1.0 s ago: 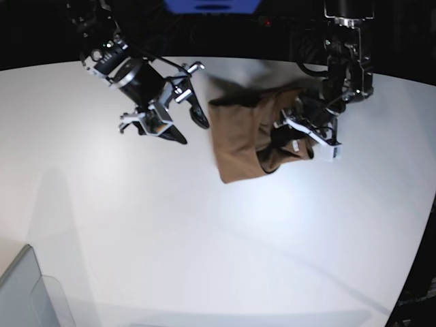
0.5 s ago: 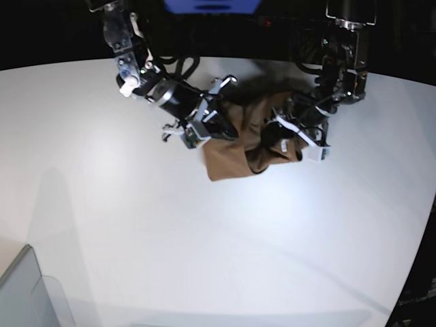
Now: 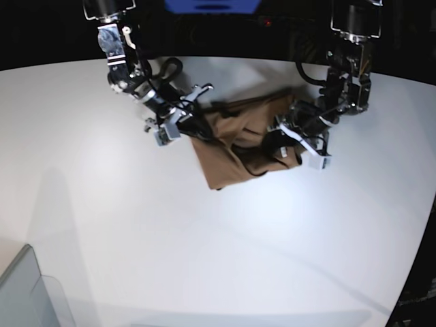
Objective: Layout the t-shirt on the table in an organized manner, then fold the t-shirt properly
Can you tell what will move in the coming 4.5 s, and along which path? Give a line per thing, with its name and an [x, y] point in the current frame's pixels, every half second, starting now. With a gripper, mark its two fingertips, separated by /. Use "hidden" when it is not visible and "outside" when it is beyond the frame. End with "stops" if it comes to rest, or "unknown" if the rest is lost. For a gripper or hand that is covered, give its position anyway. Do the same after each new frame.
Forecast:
brown t-shirt: [246, 139] [245, 140] [239, 149] [220, 157] [186, 154] [181, 156] [187, 153] stops
robot's left gripper: [278, 141]/[268, 142] [278, 142]/[269, 142] [277, 145]/[271, 145] [229, 170]/[226, 166] [174, 169]/[175, 164] [170, 192]/[178, 161] [170, 212]/[180, 177] [239, 250]/[226, 213] [375, 111]/[362, 106] [351, 15]/[340, 13]
robot's right gripper: [207, 134]/[206, 134] [222, 169]/[221, 170] [193, 178]/[192, 178] [87, 146]/[86, 146] [50, 116]/[49, 116] [49, 117]/[48, 117] [52, 106]/[51, 106] [60, 105]/[59, 105] [34, 42]/[33, 42] [94, 5]/[93, 4]

